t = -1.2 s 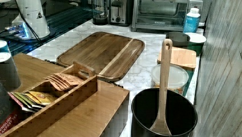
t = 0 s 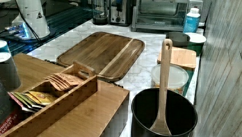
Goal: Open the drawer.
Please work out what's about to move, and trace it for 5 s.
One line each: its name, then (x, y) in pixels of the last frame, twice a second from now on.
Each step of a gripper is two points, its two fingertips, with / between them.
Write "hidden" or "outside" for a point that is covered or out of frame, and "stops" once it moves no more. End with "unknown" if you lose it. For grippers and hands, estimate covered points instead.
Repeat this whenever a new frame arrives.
wooden drawer with black handle: (82, 76) (82, 76) (82, 76) (82, 76) (82, 76) (82, 76) (82, 76) (82, 76) (82, 76) (84, 74) (86, 72)
black robot gripper: outside outside (75, 59)/(98, 49) (78, 64)/(101, 55) (79, 68)/(102, 59) (77, 70)/(98, 62) (74, 71)/(96, 65) (71, 72)/(96, 68) (68, 76)/(93, 74) (72, 74)/(95, 72) (75, 73)/(97, 71)

